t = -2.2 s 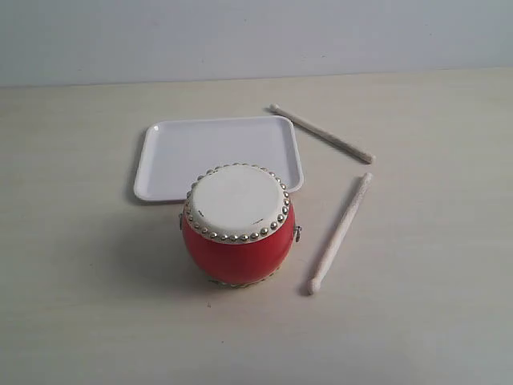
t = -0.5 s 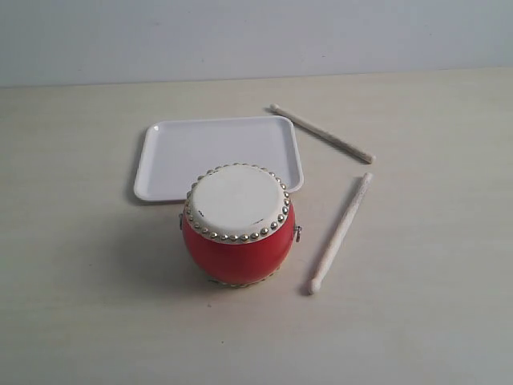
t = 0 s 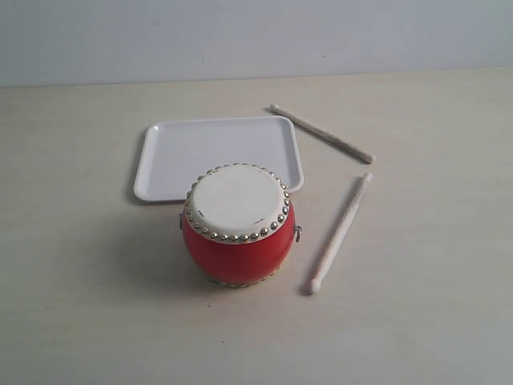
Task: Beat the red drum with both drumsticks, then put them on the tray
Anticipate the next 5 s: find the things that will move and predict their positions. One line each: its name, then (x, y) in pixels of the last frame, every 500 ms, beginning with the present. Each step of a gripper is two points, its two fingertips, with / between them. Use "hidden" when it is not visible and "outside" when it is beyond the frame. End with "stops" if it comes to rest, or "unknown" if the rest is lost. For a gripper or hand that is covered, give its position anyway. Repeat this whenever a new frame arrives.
wooden drumstick: (322, 133) (322, 133) (322, 133) (322, 133) (322, 133) (322, 133) (323, 133) (355, 83) (406, 32) (457, 3) (474, 8)
robot's left gripper: outside outside outside (13, 234)/(13, 234) (53, 269)/(54, 269) (69, 275)/(69, 275) (69, 275)/(69, 275) (72, 255)/(72, 255) (97, 171)/(98, 171) (71, 125)/(71, 125) (92, 113)/(92, 114)
robot's right gripper: outside outside outside (415, 87)/(415, 87) (344, 145)/(359, 134) (341, 153)/(354, 140) (346, 151)/(352, 145) (363, 123)/(370, 118) (469, 5)/(482, 2) (463, 26)/(475, 25) outside

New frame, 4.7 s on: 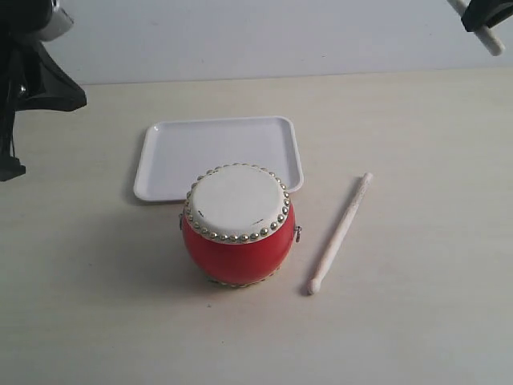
wooden drumstick: (459, 4) (484, 10) (499, 13) (499, 12) (499, 11) (496, 9) hidden (484, 14) stops
robot's left gripper: (81, 103)/(81, 103) (90, 113)/(90, 114) (105, 117)/(105, 118) (261, 96)/(261, 96) (294, 118)/(293, 118) (341, 159)/(341, 159) (445, 85)/(445, 85) (406, 123)/(406, 123) (362, 174)/(395, 196) (352, 186)/(386, 208) (348, 189)/(380, 213)
robot's right gripper: (464, 25)/(476, 24) outside outside outside outside outside (463, 5)/(476, 5) stops

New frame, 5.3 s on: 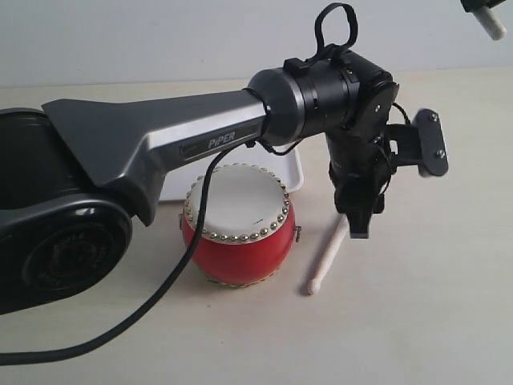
wooden drumstick: (483, 14) (483, 14) (482, 14) (476, 12) stops
robot's left gripper: (365, 182)/(364, 219) (384, 180)/(355, 207) (384, 180)/(355, 207) (387, 177)/(358, 205) (368, 161)/(336, 183) (356, 181)/(317, 187) (387, 185)/(346, 189) (388, 208)/(346, 215) (388, 214)/(347, 220) (388, 214)/(347, 221) (381, 208)/(341, 215)
robot's right gripper: (462, 5)/(474, 4) (462, 5)/(474, 4) (462, 5)/(474, 4) (454, 1)/(466, 1) stops

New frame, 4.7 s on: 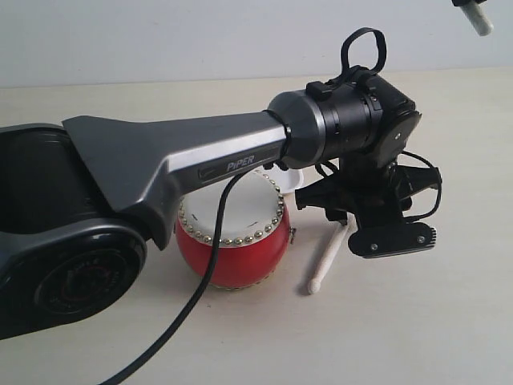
wooden drumstick: (473, 12) (473, 12) (475, 13) (475, 13) (475, 13) (475, 13) (475, 13) (475, 13) (489, 6) hidden (480, 53)
wooden drumstick: (341, 233) (341, 233) (341, 233) (341, 233) (341, 233) (343, 234) (354, 239) (365, 242) (362, 135) (337, 52) (241, 104)
robot's left gripper: (388, 214)/(347, 221) (367, 203)/(327, 207) (377, 216)/(337, 224) (371, 214)/(331, 223) (378, 211)/(339, 221) (369, 207)/(331, 217) (370, 206)/(334, 216) (360, 208)/(348, 212) (365, 127)/(358, 139) (299, 64)/(307, 77) (157, 110)/(171, 118)
robot's right gripper: outside outside outside/(464, 0) (452, 1)/(464, 1) (452, 1)/(464, 1) (452, 1)/(464, 1) (452, 1)/(464, 1) (452, 1)/(464, 1) outside outside (479, 7)/(493, 12)

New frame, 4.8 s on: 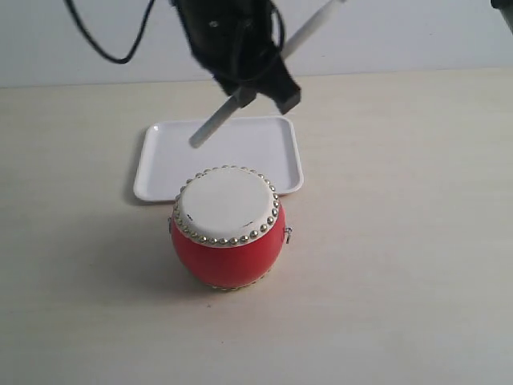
wooden drumstick: (507, 14) (438, 111) (369, 208) (331, 266) (338, 267) (333, 265) (324, 262) (316, 260) (303, 261) (298, 273) (288, 283)
wooden drumstick: (268, 71) (201, 154) (134, 238) (100, 288) (117, 287) (128, 292) (137, 298) (146, 304) (150, 287) (155, 283) (155, 264)
robot's left gripper: (230, 95)/(241, 105) (62, 149)/(77, 158) (42, 342)/(57, 352) (59, 344)/(72, 354) (79, 328)/(92, 340) (104, 327)/(116, 338) (95, 322)/(108, 333) (119, 337)/(131, 347) (127, 285)/(140, 294) (123, 352)/(134, 362) (130, 286)/(142, 296)
robot's right gripper: (491, 1)/(506, 4) (390, 73)/(404, 75) (346, 245)/(360, 241) (377, 320)/(392, 313) (364, 331)/(380, 327) (321, 311)/(336, 308) (325, 346)/(340, 343) (319, 314)/(334, 310) (310, 337)/(324, 334) (311, 302)/(325, 299) (292, 359)/(305, 356)

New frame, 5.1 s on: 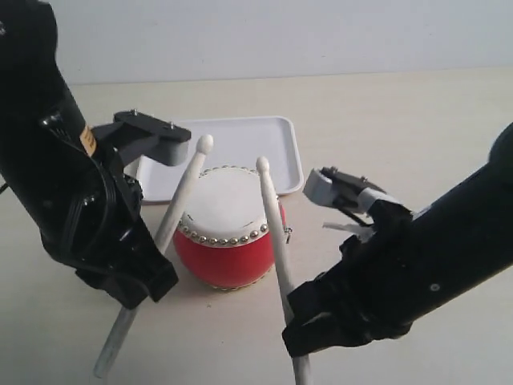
wooden drumstick: (284, 281) (289, 262) (281, 290) (296, 255) (291, 188) (278, 117) (266, 47) (214, 63) (214, 99) (219, 118) (220, 132)
wooden drumstick: (154, 257) (161, 288) (162, 253) (162, 293) (137, 273) (105, 233) (74, 192) (16, 243) (5, 255) stops
robot's left gripper: (130, 294)/(142, 304) (132, 338)/(143, 348) (138, 274)/(150, 284) (132, 350)/(143, 360) (119, 316)/(130, 327) (83, 275)/(96, 286) (60, 260)/(74, 270) outside/(2, 242) outside stops
robot's right gripper: (287, 348)/(300, 344) (287, 314)/(300, 310) (286, 376)/(299, 374) (281, 325)/(295, 321) (263, 344)/(276, 343) (296, 273)/(311, 269) (293, 93)/(303, 84) (246, 89)/(250, 79) (254, 122)/(256, 112) (258, 141)/(261, 131) (259, 142)/(263, 126)

